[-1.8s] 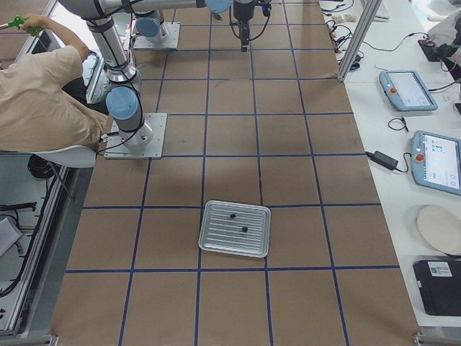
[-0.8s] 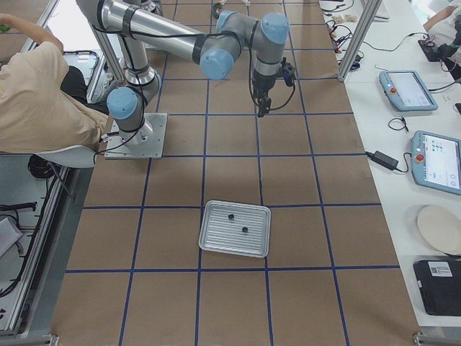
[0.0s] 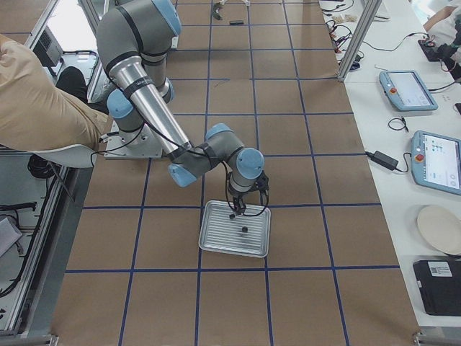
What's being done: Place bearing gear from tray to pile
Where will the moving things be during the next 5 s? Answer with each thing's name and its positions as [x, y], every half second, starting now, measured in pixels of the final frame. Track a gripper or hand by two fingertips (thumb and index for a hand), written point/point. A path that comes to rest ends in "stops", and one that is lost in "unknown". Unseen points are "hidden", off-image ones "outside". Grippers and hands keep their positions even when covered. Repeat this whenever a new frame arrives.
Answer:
small black bearing gear: [232, 216] [234, 222] [237, 216] [245, 190] [253, 164] [246, 116] [239, 76] [236, 74] [233, 72] hidden hidden
hand on the left: outside outside [39, 7]/[34, 4] [38, 10]/[35, 6] [37, 14]/[36, 8] [43, 11]/[42, 6] [50, 8]/[48, 3] [53, 5]/[51, 1] [52, 2]/[50, 0] [41, 3]/[37, 1] [34, 4]/[30, 1]
robot's left gripper: outside/[237, 0] outside/[237, 1] outside/[237, 1] outside/[238, 1] outside/[239, 1] outside/[240, 1] outside/[240, 2] outside/[239, 3] outside/[239, 7] [241, 14]/[243, 24] [243, 37]/[243, 48]
robot's right gripper: [231, 188]/[236, 210] [230, 204]/[235, 225] [229, 210]/[233, 224] [232, 215]/[232, 219] [249, 169]/[250, 172] [253, 99]/[254, 101] [237, 74]/[237, 76] [235, 69]/[236, 75] [251, 74]/[256, 85] [260, 111]/[265, 126] [257, 158]/[263, 177]

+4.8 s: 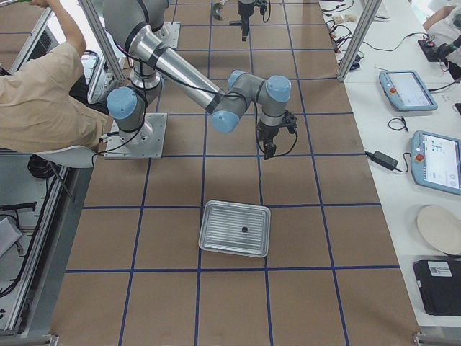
small black bearing gear: hidden hidden [233, 72] [233, 72] [233, 72] [236, 66] [244, 45] [248, 23] hidden hidden hidden
small black bearing gear: [245, 229] hidden hidden hidden hidden hidden [251, 237] [251, 237] [253, 232] [257, 212] [265, 141]
hand on the left: [34, 4]/[30, 1] outside outside [1, 34]/[0, 30] outside outside outside outside outside outside [4, 37]/[1, 32]
robot's left gripper: [243, 30]/[244, 40] [240, 48]/[239, 59] [237, 61]/[236, 71] [235, 66]/[233, 75] [233, 69]/[232, 76] [234, 70]/[233, 72] [242, 49]/[242, 52] [249, 21]/[249, 24] [242, 8]/[242, 10] [238, 8]/[238, 10] [235, 12]/[235, 14]
robot's right gripper: [261, 140]/[266, 157] [244, 192]/[249, 212] [238, 216]/[244, 237] [238, 223]/[243, 237] [240, 230]/[241, 231] [240, 227]/[242, 234] [243, 223]/[248, 238] [246, 223]/[249, 236] [247, 226]/[248, 233] [254, 205]/[256, 211] [266, 133]/[268, 137]

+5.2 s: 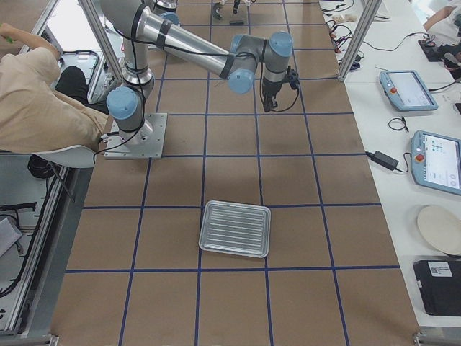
small black bearing gear: [269, 110] [251, 76] [240, 63] [232, 62] [228, 62] [228, 62] [228, 62] [228, 62] [228, 62] [229, 61] [233, 55]
hand on the left: [4, 37]/[1, 32] [5, 37]/[3, 31] [8, 37]/[6, 31] [11, 37]/[10, 32] [20, 39]/[20, 33] [36, 43]/[37, 37] [65, 49]/[69, 44] [71, 50]/[76, 46] [77, 52]/[82, 47] [79, 52]/[85, 48] [71, 48]/[77, 46]
robot's left gripper: [234, 12]/[234, 14] [233, 13]/[233, 15] [235, 9]/[234, 14] [241, 6]/[239, 12] [246, 16]/[244, 25] [241, 37]/[239, 46] [231, 51]/[229, 60] [228, 56]/[226, 63] [228, 58]/[226, 64] [227, 61]/[226, 64] [235, 51]/[235, 53]
robot's right gripper: [265, 107]/[267, 111] [250, 67]/[250, 70] [236, 59]/[235, 64] [251, 58]/[252, 71] [268, 68]/[271, 82] [256, 46]/[260, 60] [236, 40]/[239, 53] [240, 45]/[242, 59] [249, 42]/[251, 56] stops

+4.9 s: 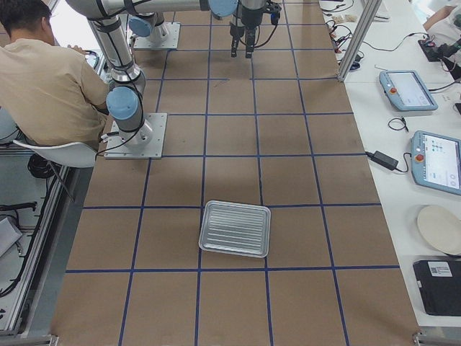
hand on the left: [71, 48]/[77, 46] [70, 46]/[74, 42] [70, 45]/[71, 39] [70, 45]/[71, 39] [70, 45]/[71, 39] [70, 45]/[70, 39] [69, 45]/[70, 39] [69, 44]/[69, 39] [68, 44]/[69, 39] [68, 44]/[68, 39] outside
robot's left gripper: [234, 53]/[233, 56] [245, 23]/[244, 25] [241, 9]/[241, 11] [239, 8]/[239, 10] [237, 8]/[236, 10] [235, 10]/[234, 12] [234, 11]/[234, 12] [234, 12]/[233, 13] [236, 6]/[234, 11] outside/[243, 3] outside

